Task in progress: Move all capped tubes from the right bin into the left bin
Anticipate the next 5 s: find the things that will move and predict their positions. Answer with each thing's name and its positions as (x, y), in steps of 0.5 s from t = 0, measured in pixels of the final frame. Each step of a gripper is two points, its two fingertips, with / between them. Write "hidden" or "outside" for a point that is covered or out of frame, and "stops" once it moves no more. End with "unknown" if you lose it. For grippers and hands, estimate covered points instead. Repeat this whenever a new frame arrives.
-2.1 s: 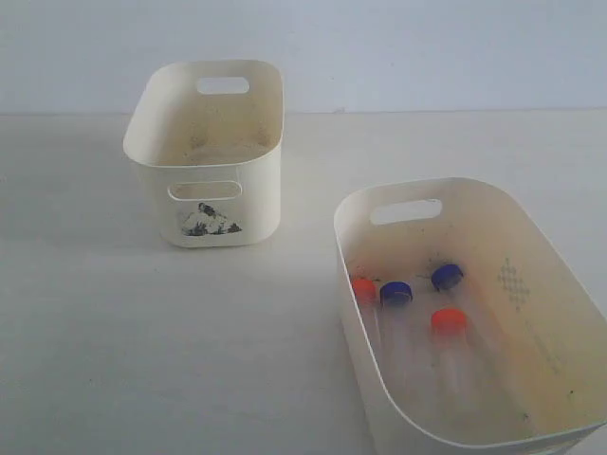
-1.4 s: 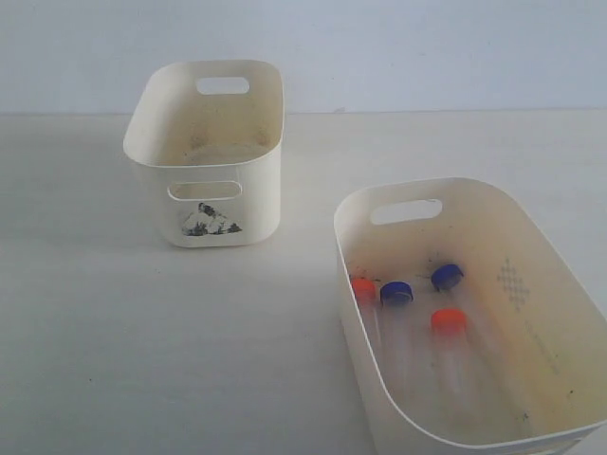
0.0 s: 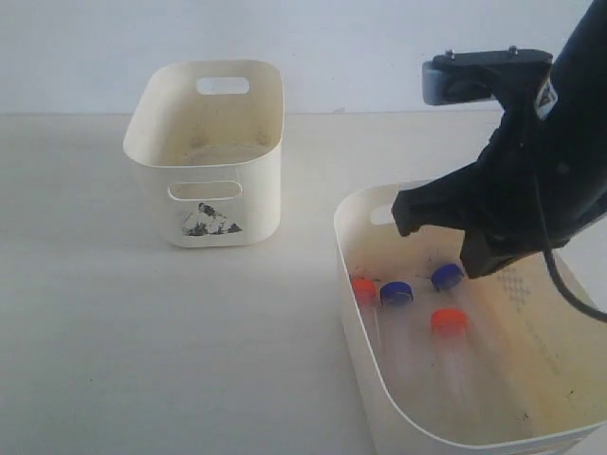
clear tube with orange cap: (455, 360) (455, 360) (455, 360) (455, 360) (455, 360) hidden (354, 59) (322, 81) (261, 124) (201, 166) (197, 167)
robot's right gripper: (472, 263)/(477, 263) (448, 293)/(453, 292) (443, 288)/(447, 287) (401, 285)/(470, 267) (425, 358)/(478, 354) (439, 385)/(489, 377) (408, 236)/(444, 229) (256, 10)/(290, 10) (197, 95)/(246, 88) (292, 109)/(292, 109) (397, 155)/(397, 155)

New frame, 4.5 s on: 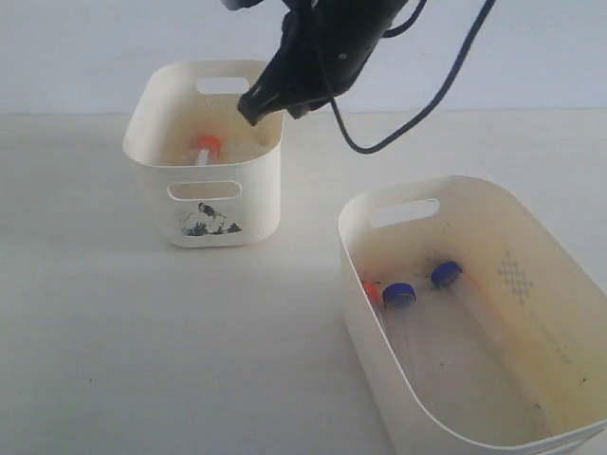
clear tube with orange cap: (201, 166) (197, 167) (192, 169) stops
clear tube with blue cap: (406, 335) (406, 335) (406, 335) (406, 335) (406, 335) (406, 335) (406, 335) (417, 332) hidden (216, 159) hidden
robot's right gripper: (292, 109)/(292, 109) (397, 155)/(397, 155) (442, 304)/(443, 304) (409, 288)/(410, 288) (424, 277)/(424, 277) (410, 293)/(410, 293) (376, 309)/(445, 301) (391, 250)/(424, 249) outside (180, 3)/(209, 1) (434, 32)/(435, 32)

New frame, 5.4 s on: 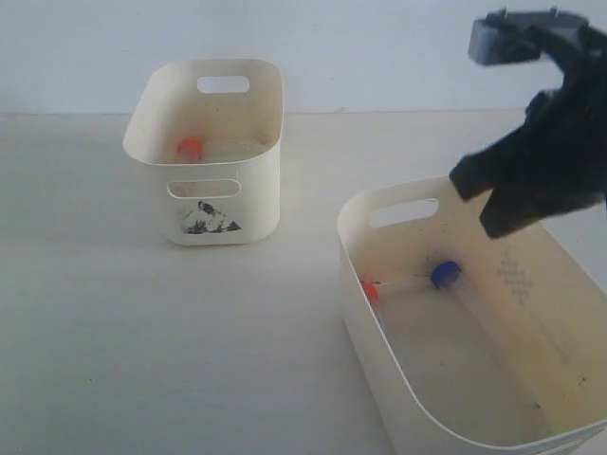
clear tube with orange cap: (376, 331) (376, 331) (376, 331) (376, 331) (377, 332) (361, 312) (370, 262) (366, 30) (241, 13) (221, 149) (250, 162)
clear tube with blue cap: (472, 307) (472, 307) (472, 307) (472, 307) (472, 307) (453, 303) (435, 298) stops
cream bin with checkered print: (475, 325) (475, 325) (475, 325) (477, 325) (476, 326) (456, 319) (449, 317) stops
robot's right gripper: (489, 219)/(489, 219) (433, 280)/(433, 280) (401, 309)/(401, 309) (366, 282)/(431, 295) (365, 278)/(429, 287) (353, 323)/(381, 326) (336, 236)/(366, 236) outside outside (197, 11)/(208, 11) outside

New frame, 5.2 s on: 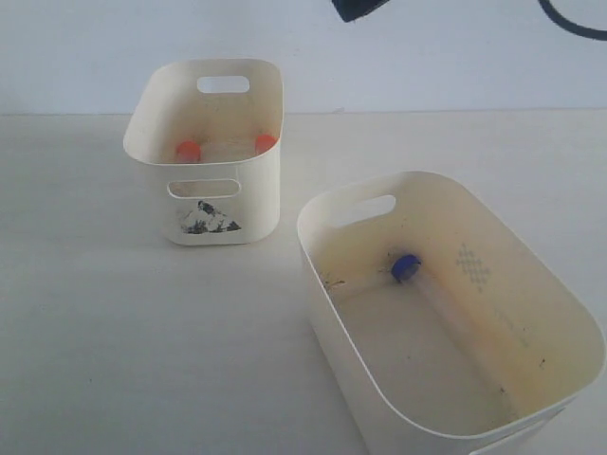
clear tube with blue cap: (435, 298) (435, 298) (435, 298) (435, 298) (432, 298) (427, 298) (422, 298) hidden hidden hidden hidden
cream bin with checkered print: (449, 317) (449, 317) (449, 317) (449, 317) (445, 317) (438, 318) (432, 318) (433, 315) (434, 311) (437, 310) (442, 309)
robot's right gripper: outside (373, 253)/(374, 252) (406, 199)/(407, 198) (441, 233)/(442, 232) (418, 276)/(419, 275) (417, 307)/(419, 306) (354, 323)/(427, 264) (359, 327)/(432, 278) (375, 329)/(403, 311) (414, 332)/(439, 313) (418, 58)/(461, 45)

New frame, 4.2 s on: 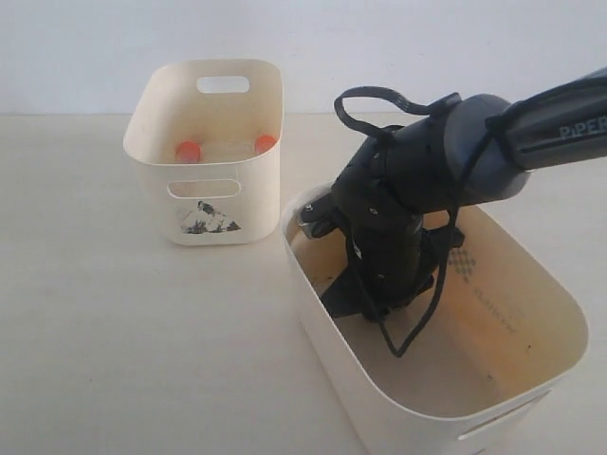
cream bin with checkered print: (434, 310) (439, 310) (444, 309) stops
robot's right gripper: (378, 329)/(404, 312) (434, 287)/(463, 267) outside outside (219, 44)/(234, 43) outside outside outside outside outside outside

